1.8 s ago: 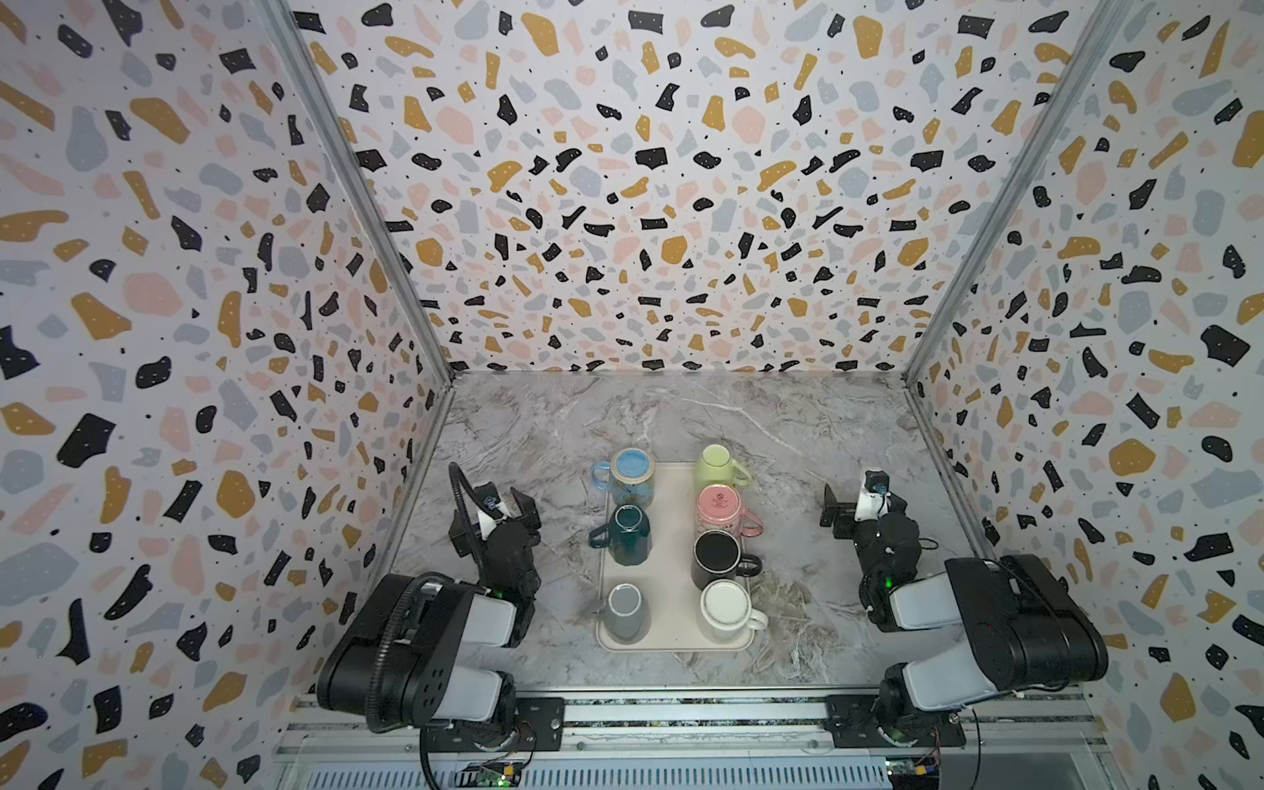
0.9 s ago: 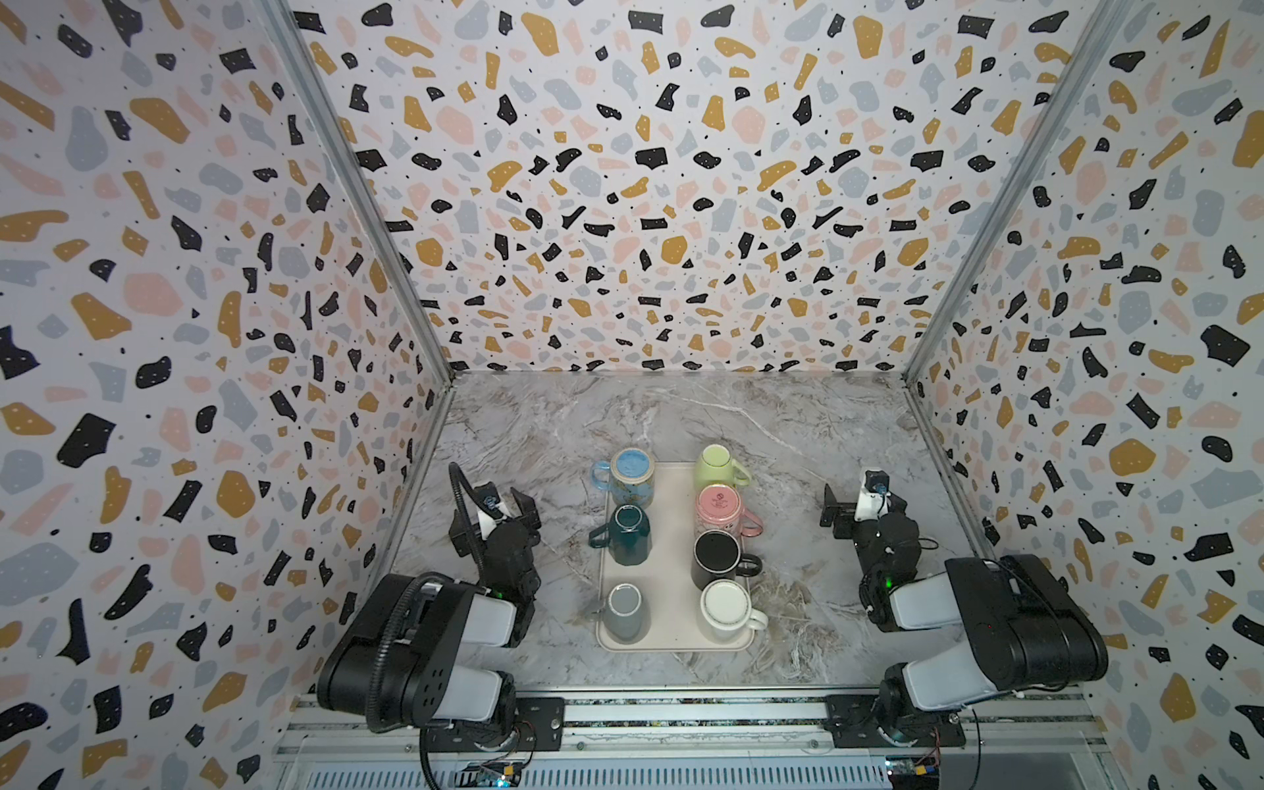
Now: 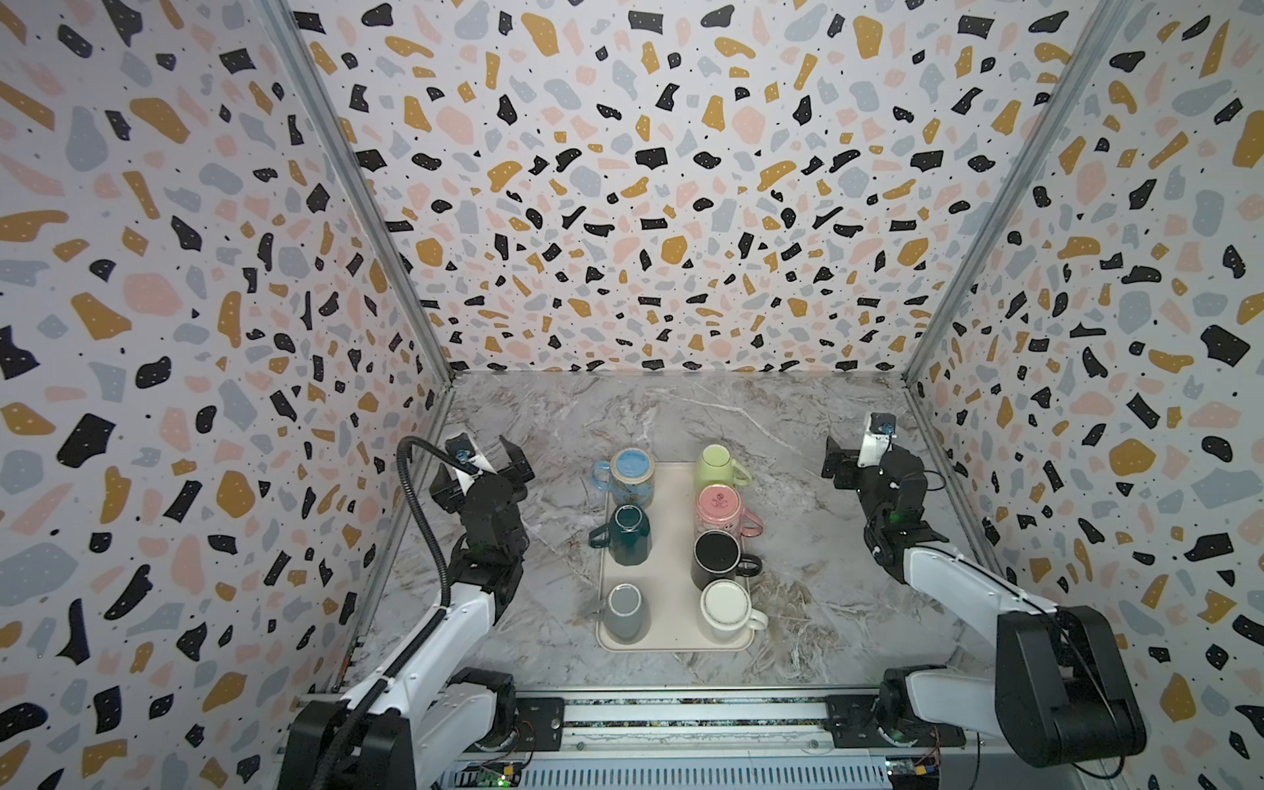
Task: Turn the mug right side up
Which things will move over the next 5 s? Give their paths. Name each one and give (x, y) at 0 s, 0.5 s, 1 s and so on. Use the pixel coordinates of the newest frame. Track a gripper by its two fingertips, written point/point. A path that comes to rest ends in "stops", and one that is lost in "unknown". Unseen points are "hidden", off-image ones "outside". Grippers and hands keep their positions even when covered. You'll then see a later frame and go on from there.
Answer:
left gripper: (456, 446)/(502, 436) (527, 442)/(549, 423) (536, 444)/(551, 416) (545, 446)/(553, 409) stops
right gripper: (828, 438)/(871, 438) (774, 450)/(806, 440) (758, 471)/(776, 450) (743, 492)/(747, 460) (741, 482)/(749, 456) (739, 480)/(747, 454) (737, 474)/(743, 450) (734, 469)/(739, 446) (733, 464)/(737, 442) (729, 459)/(732, 442) (726, 454)/(728, 442)

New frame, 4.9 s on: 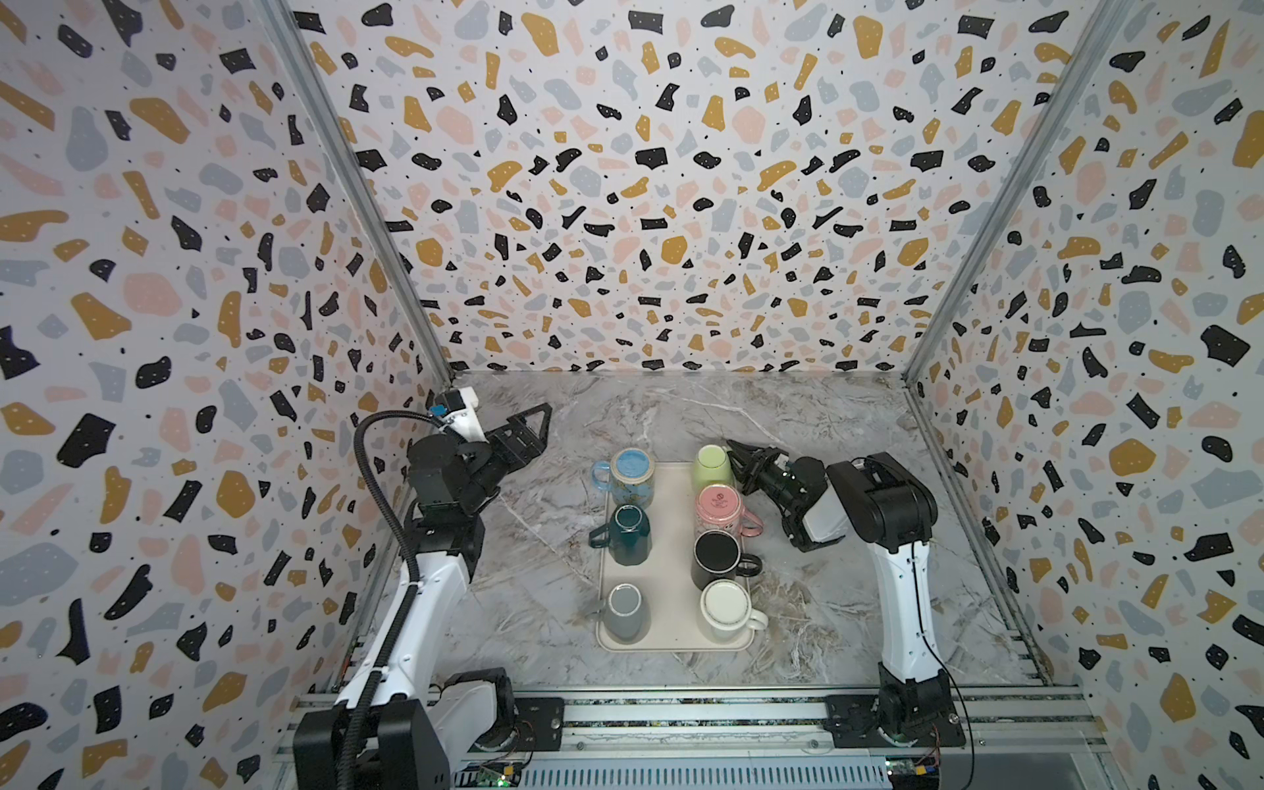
light green mug: (715, 468) (715, 466) (714, 463) (713, 459) (711, 455) (705, 442) (697, 432) (685, 428) (673, 424) stops
left gripper: (545, 444)/(551, 405) (545, 444)/(551, 405) (545, 444)/(551, 405) (545, 444)/(551, 405) (545, 444)/(551, 405) (544, 439)/(550, 398) (540, 429)/(546, 387) (555, 427)/(565, 388) (575, 428)/(589, 392) (594, 429)/(611, 396) (610, 434)/(623, 402)
right gripper: (727, 454)/(729, 442) (724, 451)/(726, 439) (722, 446)/(724, 434) (719, 440)/(721, 429) (716, 434)/(718, 424) (707, 419)/(709, 409) (694, 407)/(696, 399) (677, 415)/(680, 407) (660, 428)/(664, 419) (646, 439)/(652, 429) (644, 443)/(651, 433)

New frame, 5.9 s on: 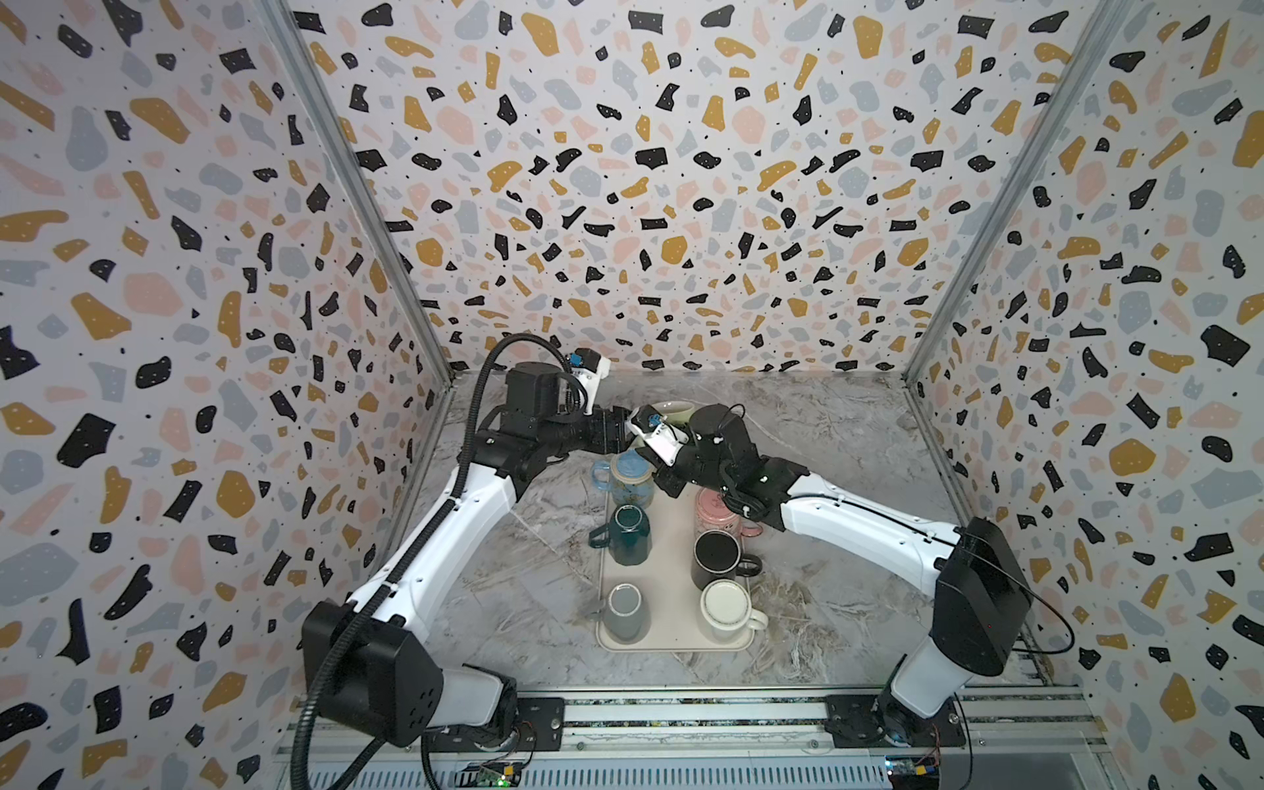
light green mug: (668, 425) (668, 421) (665, 421) (663, 422) (659, 422) (654, 421) (626, 404) (589, 384) (574, 397) stops
left gripper: (640, 442)/(646, 413) (642, 440)/(650, 421) (642, 438)/(648, 421) (642, 435)/(646, 421) (639, 433)/(643, 419) (634, 431)/(638, 418) (608, 414)/(612, 399) (574, 395)/(579, 378) (563, 407)/(571, 393) (563, 417)/(571, 403) (565, 418)/(573, 406)
right gripper: (642, 450)/(650, 440) (642, 442)/(650, 433) (639, 445)/(650, 434) (637, 447)/(650, 436) (633, 448)/(651, 436) (628, 448)/(653, 435) (640, 442)/(667, 428) (666, 434)/(691, 418) (693, 432)/(715, 417) stops

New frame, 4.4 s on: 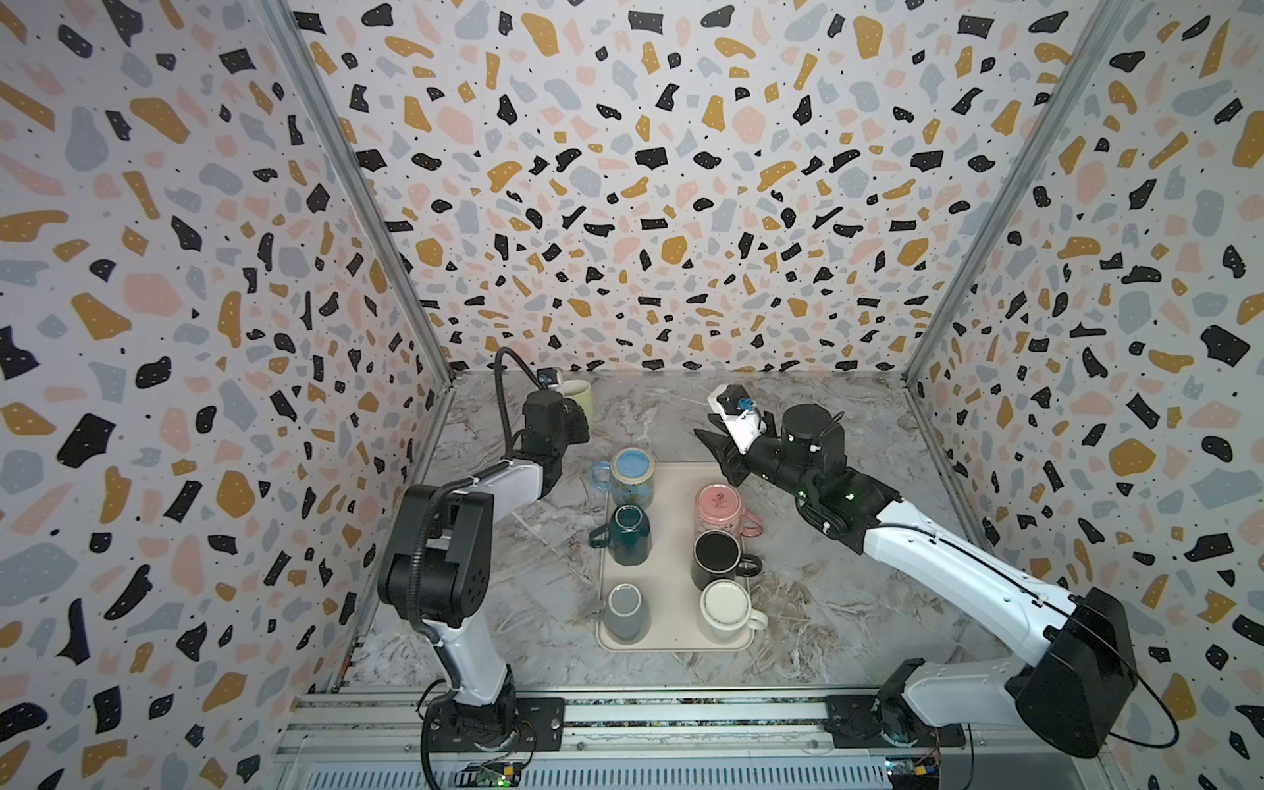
right gripper: (693, 431)/(715, 417) (694, 431)/(715, 417) (695, 432)/(715, 417) (695, 433)/(715, 417) (695, 433)/(715, 417) (696, 435)/(718, 419) (697, 440)/(724, 424) (760, 440)/(784, 434) (778, 517)/(770, 492) (764, 525)/(762, 498) (757, 524)/(757, 498)

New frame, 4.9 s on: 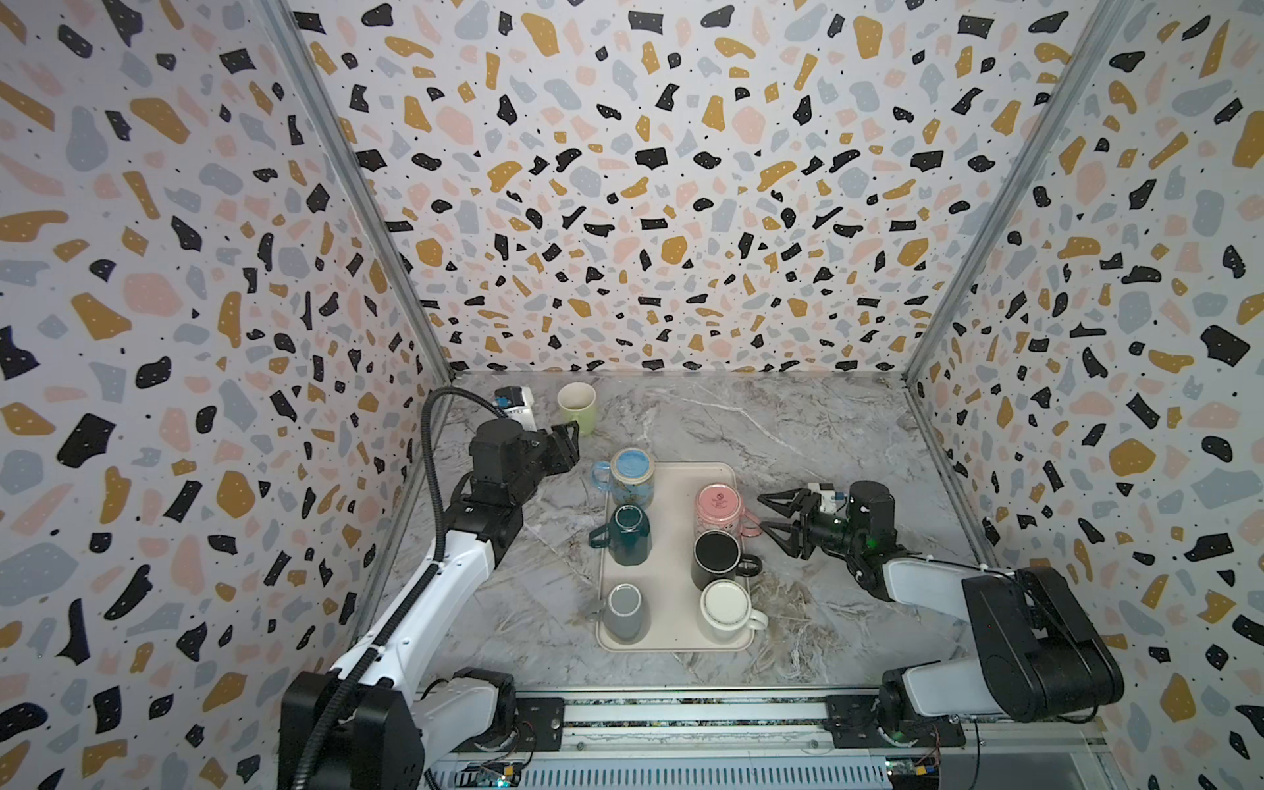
pink mug: (723, 512) (723, 510) (721, 506) (719, 502) (719, 499) (719, 497) (718, 492) (711, 477) (696, 470) (677, 464) (677, 463)
left gripper: (559, 431)/(579, 423) (561, 431)/(581, 423) (561, 431)/(581, 423) (561, 431)/(581, 424) (561, 433)/(581, 425) (561, 433)/(581, 426) (560, 433)/(579, 425) (566, 430)/(581, 417) (587, 426)/(598, 394) (627, 439)/(642, 414) (640, 452)/(652, 429)
right gripper: (758, 523)/(758, 498) (751, 529)/(749, 502) (747, 519)/(747, 494) (742, 504)/(742, 483) (738, 487)/(736, 475) (731, 474)/(728, 464) (726, 465)/(722, 455) (716, 443)/(713, 435) (684, 446)/(682, 438) (657, 470)/(663, 462) (653, 474)/(660, 466)

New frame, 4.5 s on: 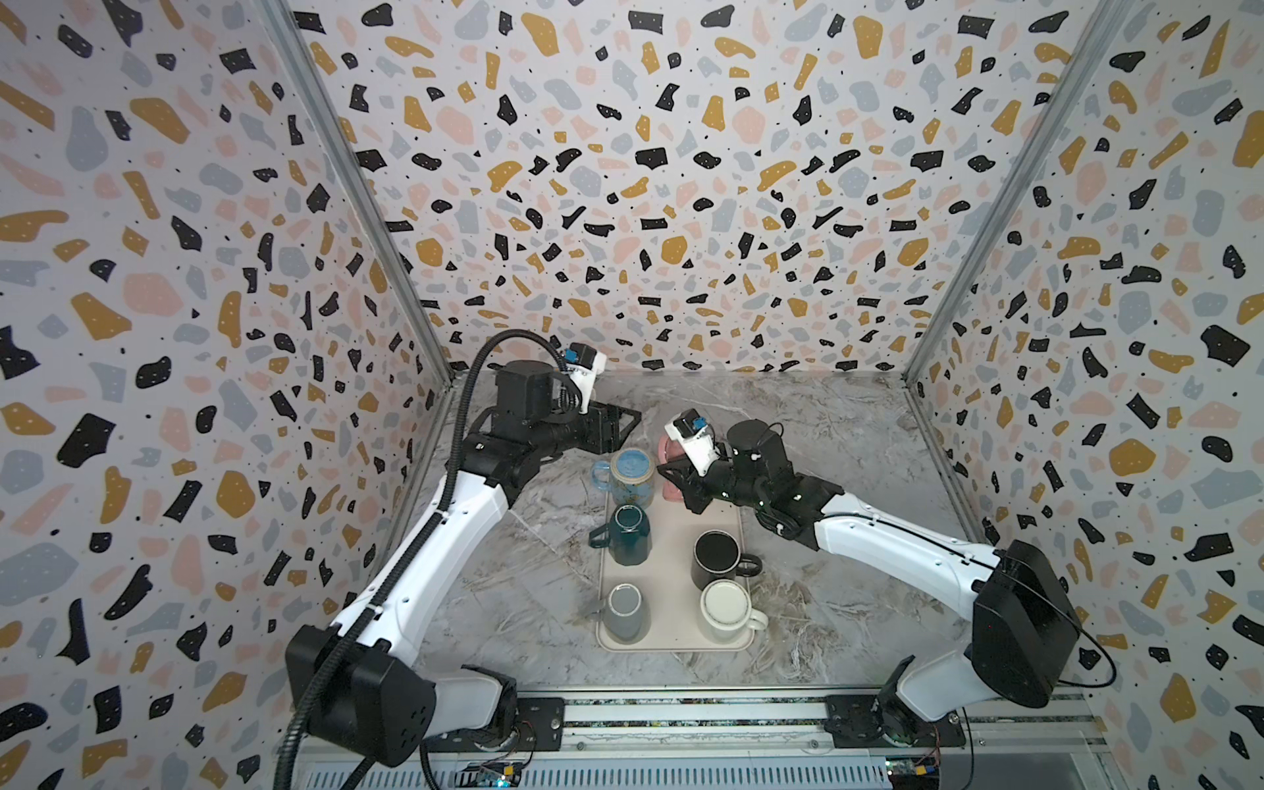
pink mug: (677, 464) (677, 463) (676, 462) (675, 462) (679, 455) (671, 443) (661, 412) (646, 386) (633, 384) stops
left gripper: (626, 438)/(642, 413) (639, 451)/(651, 428) (652, 463)/(660, 444) (658, 465)/(662, 453) (657, 459)/(661, 450) (650, 447)/(654, 437) (646, 414)/(651, 405) (638, 392)/(643, 384) (629, 392)/(635, 384) stops
right gripper: (658, 470)/(664, 462) (654, 474)/(660, 465) (649, 478)/(657, 469) (648, 480)/(656, 470) (644, 480)/(662, 466) (642, 474)/(666, 457) (657, 467)/(683, 449) (694, 459)/(719, 442) (709, 460)/(733, 443) stops

